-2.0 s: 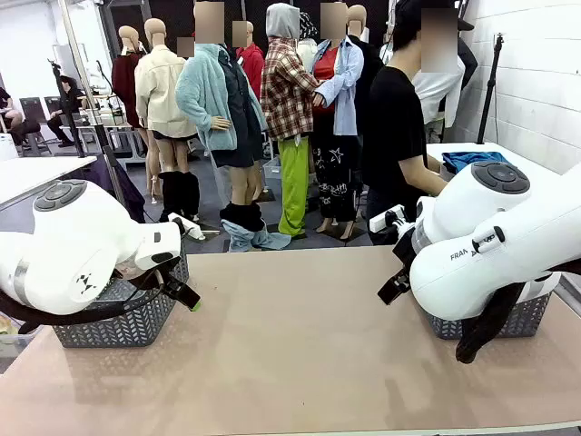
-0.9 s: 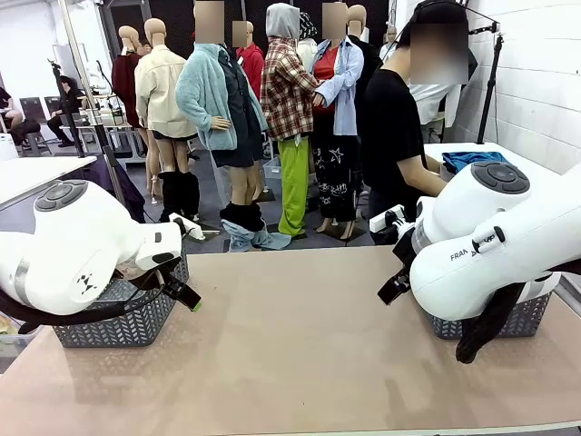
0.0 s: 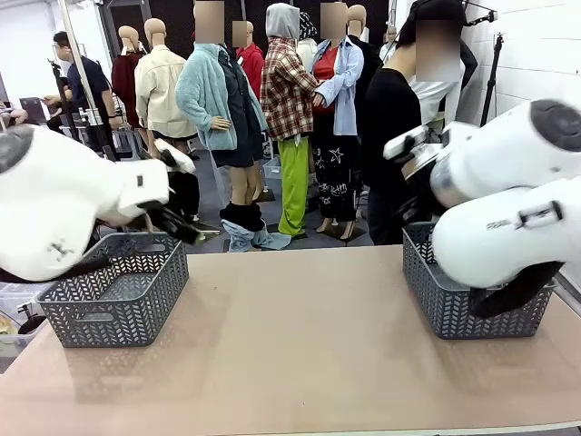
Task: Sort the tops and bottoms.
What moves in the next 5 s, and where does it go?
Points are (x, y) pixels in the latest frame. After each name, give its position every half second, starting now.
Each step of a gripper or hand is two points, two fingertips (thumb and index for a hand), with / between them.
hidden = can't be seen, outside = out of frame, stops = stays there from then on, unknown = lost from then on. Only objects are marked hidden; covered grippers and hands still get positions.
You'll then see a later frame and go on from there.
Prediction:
white perforated plastic tray: hidden (476, 181) (472, 181) (457, 180) (448, 176) (428, 173) (383, 176) (338, 185) (311, 199) (300, 214) (293, 230)
bright blue garment: hidden (477, 167) (473, 167) (457, 166) (451, 163) (433, 159) (384, 161) (337, 168) (311, 181) (300, 195) (293, 224)
navy garment: hidden (480, 175) (477, 175) (461, 173) (455, 171) (440, 170) (389, 175) (335, 183) (307, 196) (295, 216) (291, 247)
hand on the left: (488, 188)/(502, 193) (490, 187)/(504, 193) (483, 187)/(496, 192) (463, 182)/(473, 187) (452, 176)/(463, 181) (420, 170)/(431, 175) (352, 167)/(360, 176) (296, 172)/(298, 185) (268, 181)/(266, 197) (251, 195)/(250, 214) (239, 223)/(239, 245)
hand on the right: (448, 164)/(458, 169) (447, 165)/(458, 169) (442, 165)/(453, 169) (428, 163)/(439, 167) (426, 154)/(438, 160) (423, 143)/(433, 153) (405, 150)/(412, 162) (379, 171)/(379, 183) (355, 188)/(351, 198) (349, 201)/(346, 213) (348, 219)/(346, 233)
robot's left gripper: (198, 238)/(170, 217) (94, 176)/(50, 165) (1, 219)/outside outside stops
robot's right gripper: (420, 206)/(386, 226) (536, 166)/(488, 174) outside outside stops

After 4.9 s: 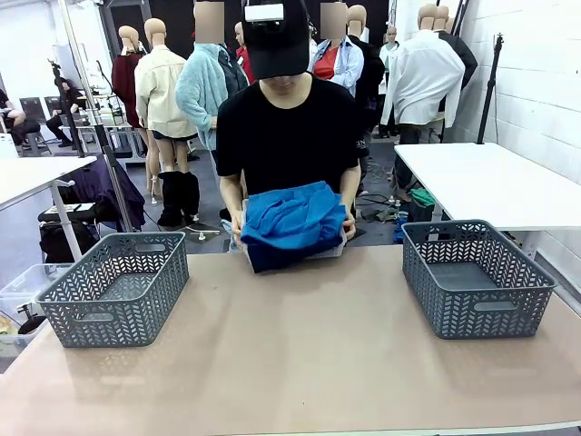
white perforated plastic tray: (293, 229) (291, 236) (290, 268) (291, 245) (293, 177) (292, 196) (285, 201) (290, 205) (326, 198) (365, 187) (408, 176)
bright blue garment: (293, 216) (294, 253) (304, 309) stops
navy garment: (290, 245) (292, 254) (280, 294) stops
black drawstring shorts: hidden (291, 237) (298, 286) stops
hand on the left: (241, 218)/(241, 239) (233, 245)/(235, 267) (238, 252)/(227, 275) (241, 231)/(231, 254) (235, 186)/(242, 206) (241, 179)/(242, 196) (234, 185)/(235, 198) (241, 189)/(243, 203) (285, 187)/(291, 200) (343, 179)/(356, 191) (414, 168)/(433, 177)
hand on the right: (346, 214)/(344, 225) (355, 236)/(351, 263) (347, 247)/(356, 269) (346, 226)/(355, 245) (354, 182)/(355, 195) (342, 177)/(344, 193) (332, 180)/(337, 195) (335, 184)/(340, 197) (362, 177)/(369, 186) (386, 166)/(396, 169) (411, 155)/(422, 157)

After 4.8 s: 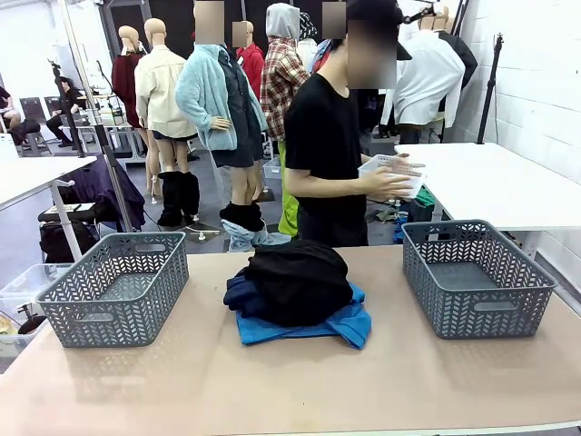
white perforated plastic tray: (392, 177) (431, 175) (461, 175) (475, 179) stops
hand on the left: (389, 169)/(409, 178) (451, 167)/(469, 175) (488, 166)/(506, 173) (501, 173)/(517, 181) (471, 196)/(480, 203) (416, 223)/(417, 232) (366, 246)/(359, 255) (333, 251)/(327, 261) (300, 256)/(295, 267) (271, 260)/(268, 272) (261, 261)/(257, 273)
hand on the right: (398, 156)/(409, 155) (431, 152)/(442, 159) (456, 150)/(467, 157) (469, 156)/(478, 161) (462, 164)/(468, 170) (444, 172)/(450, 179) (427, 183)/(432, 191) (411, 210)/(415, 219) (394, 237)/(398, 247) (379, 258)/(383, 270) (368, 256)/(371, 268)

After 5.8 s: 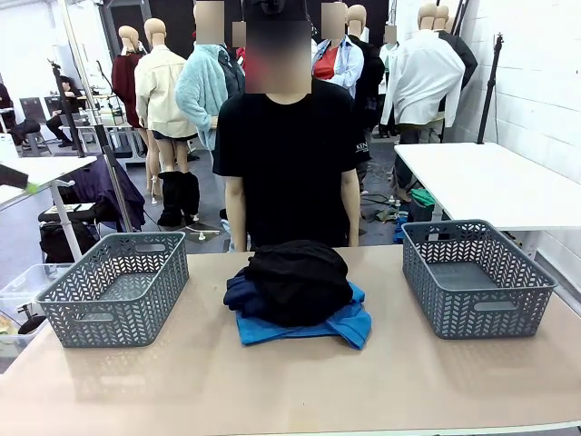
robot's left gripper: (32, 192)/outside (156, 236)/(139, 212) (160, 251)/(149, 224) (160, 247)/(148, 220) (222, 245)/(215, 215) (264, 269)/(263, 243) (264, 267)/(262, 240) (271, 271)/(267, 246) (271, 285)/(268, 262) (274, 284)/(272, 267) (275, 278)/(274, 272)

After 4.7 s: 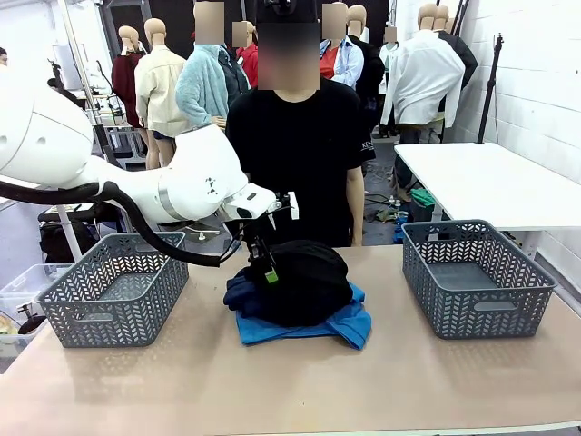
navy garment: (280, 294) (280, 294) (280, 293) (278, 295) (277, 296) (275, 297) (261, 296) (231, 294) (222, 292) stops
black drawstring shorts: (298, 282) (299, 282) (300, 282) (299, 282) (298, 282) (295, 280) (283, 261) (261, 224) (278, 183) (305, 141) (279, 158)
hand on the right: (353, 253)/(356, 265) (353, 253)/(356, 265) (353, 253)/(356, 265) (353, 253)/(356, 265) (353, 253)/(356, 265) (353, 253)/(356, 265) (353, 253)/(356, 265) (353, 253)/(356, 265) (352, 252)/(355, 264) (350, 250)/(354, 262) (386, 179)/(396, 188)
robot's left gripper: (274, 281)/(273, 269) (276, 277)/(275, 274) (279, 268)/(279, 267) (279, 240)/(278, 239) (279, 257)/(278, 254) (279, 254)/(279, 254) (271, 182)/(271, 182) (274, 78)/(274, 78) outside outside outside

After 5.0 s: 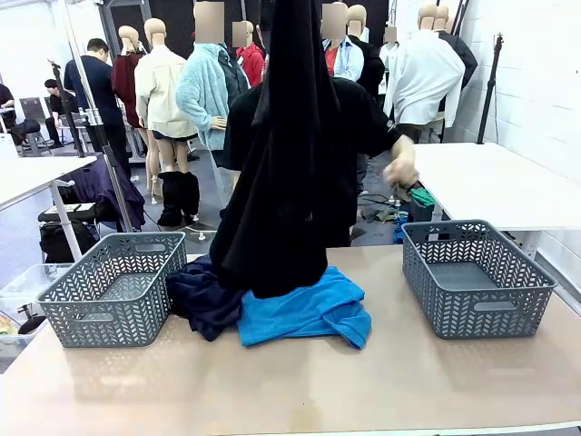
black drawstring shorts: (279, 158) (331, 154) (303, 142) (298, 157) (327, 150) (339, 144) (483, 134) (456, 160) (434, 181) stops
hand on the right: (386, 179)/(396, 188) (438, 186)/(458, 208) (433, 186)/(454, 206) (426, 183)/(444, 204) (422, 183)/(443, 206) (429, 183)/(447, 204) (434, 183)/(451, 204) (438, 183)/(453, 204) stops
robot's left gripper: outside outside outside outside outside outside outside outside (417, 45)/(416, 44) stops

